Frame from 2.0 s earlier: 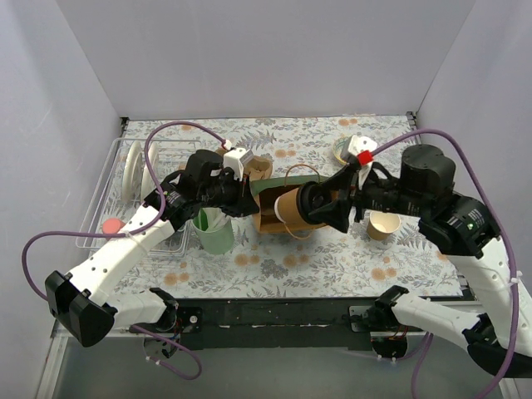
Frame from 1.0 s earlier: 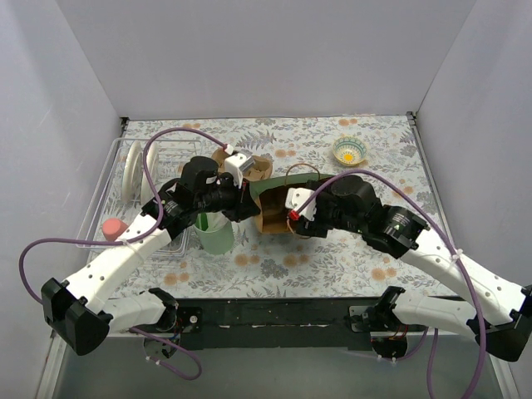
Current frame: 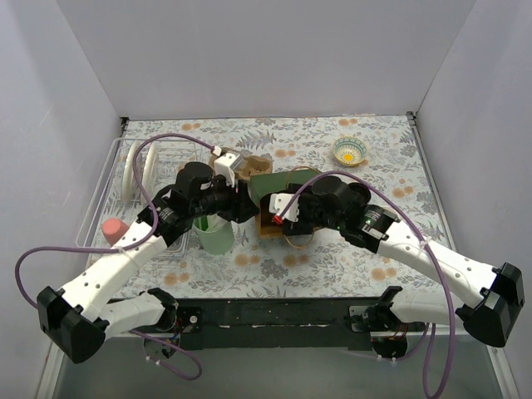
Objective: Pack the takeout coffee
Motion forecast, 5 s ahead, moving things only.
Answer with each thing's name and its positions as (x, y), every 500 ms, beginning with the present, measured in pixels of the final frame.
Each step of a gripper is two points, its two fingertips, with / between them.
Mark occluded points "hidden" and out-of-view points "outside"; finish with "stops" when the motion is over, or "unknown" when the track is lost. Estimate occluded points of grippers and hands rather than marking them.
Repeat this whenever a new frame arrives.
robot's left gripper: (249, 205)/(259, 210) (244, 212)/(257, 216) (253, 211)/(256, 213) (253, 211)/(254, 212) (254, 212)/(255, 213) stops
robot's right gripper: (288, 218)/(291, 193) (283, 215)/(288, 191) (282, 211)/(288, 187) (294, 213)/(298, 188) (293, 211)/(293, 188) (296, 208)/(293, 185) (290, 206)/(287, 184) (295, 202)/(293, 180) (303, 203)/(300, 181) (305, 209)/(302, 187) (306, 207)/(303, 185)

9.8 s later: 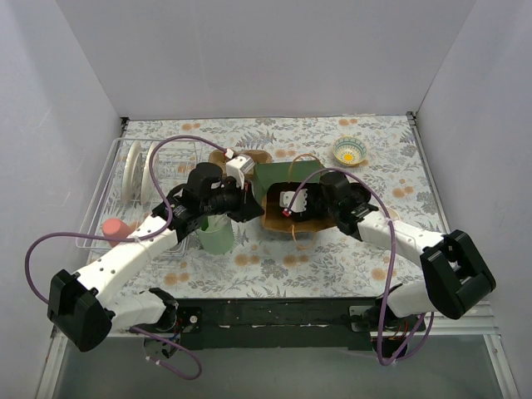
robot's left gripper: (263, 211)/(264, 211) (266, 206)/(267, 207) (266, 200)/(268, 201) (268, 198)/(269, 199) (270, 195)/(272, 195) (272, 197)/(274, 197) (270, 197)/(271, 197) (255, 195)/(271, 193) (229, 178)/(250, 178) (223, 198)/(241, 199) (229, 201)/(237, 202)
robot's right gripper: (304, 200)/(306, 178) (307, 205)/(308, 178) (306, 198)/(308, 171) (309, 201)/(312, 172) (311, 190)/(317, 161) (322, 183)/(331, 154) (329, 174)/(343, 145) (338, 162)/(362, 136) (337, 156)/(365, 146) (332, 165)/(357, 156) (330, 165)/(355, 156)

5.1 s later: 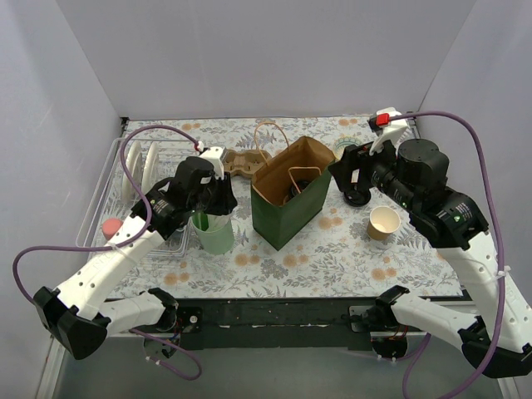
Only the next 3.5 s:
white wrapped straw: (212, 214) (212, 214) (200, 180) (227, 159) (271, 159) (284, 192) stops
robot's left gripper: (230, 201)/(236, 202) (224, 198)/(226, 198) (210, 149)/(213, 149) (248, 118)/(250, 118) (287, 115)/(288, 115) (281, 135)/(296, 137) (241, 173)/(267, 178) (226, 184)/(250, 191)
robot's right gripper: (330, 165)/(355, 156) (330, 159)/(355, 150) (333, 151)/(359, 141) (346, 150)/(373, 139) (364, 156)/(394, 146) (361, 164)/(390, 155) (342, 186)/(373, 181) (347, 203)/(375, 201)

